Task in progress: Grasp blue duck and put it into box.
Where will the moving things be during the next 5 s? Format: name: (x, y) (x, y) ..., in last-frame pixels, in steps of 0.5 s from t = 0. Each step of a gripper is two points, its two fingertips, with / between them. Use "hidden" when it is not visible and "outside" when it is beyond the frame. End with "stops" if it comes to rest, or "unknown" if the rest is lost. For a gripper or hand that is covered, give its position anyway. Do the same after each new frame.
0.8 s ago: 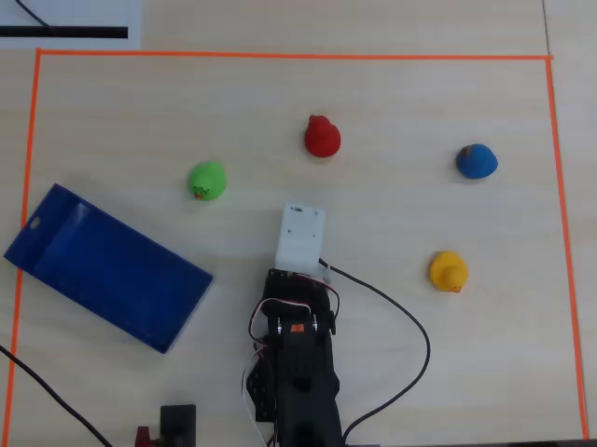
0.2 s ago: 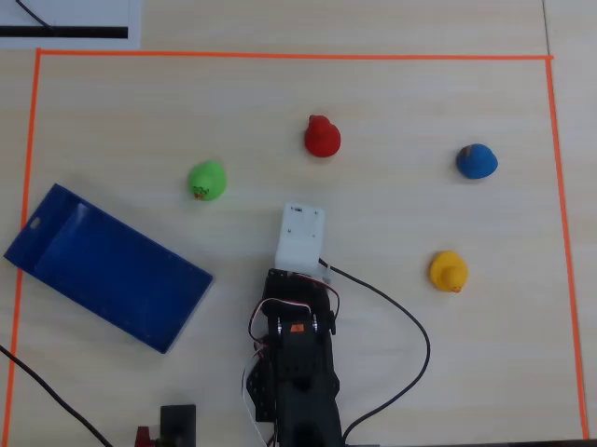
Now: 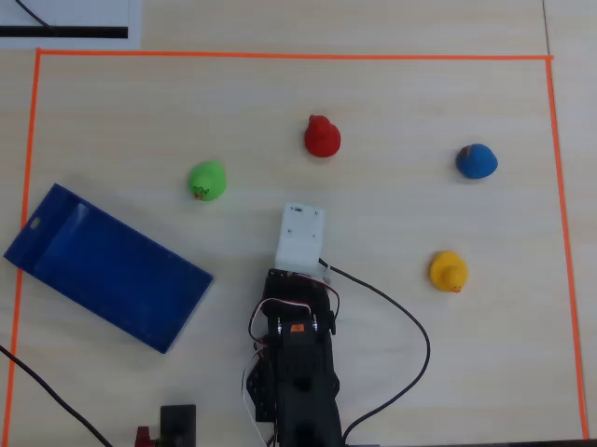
gripper: (290, 277)/(290, 277) (290, 277)/(290, 277) (290, 277)/(290, 277) (290, 277)/(290, 277) (353, 193)/(339, 188) (479, 112)/(441, 91) (511, 134)/(478, 111) (496, 153)/(466, 130) (494, 153)/(489, 148) (382, 116)/(378, 111) (161, 213)/(154, 211)

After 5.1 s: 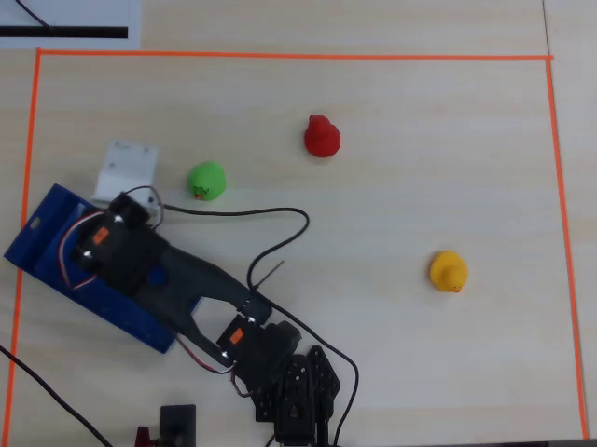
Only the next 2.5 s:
gripper: (136, 235)/(129, 233) (87, 261)/(56, 261) (149, 190)/(139, 187) (282, 190)/(282, 190) (289, 258)/(289, 258) (290, 277)/(290, 277)

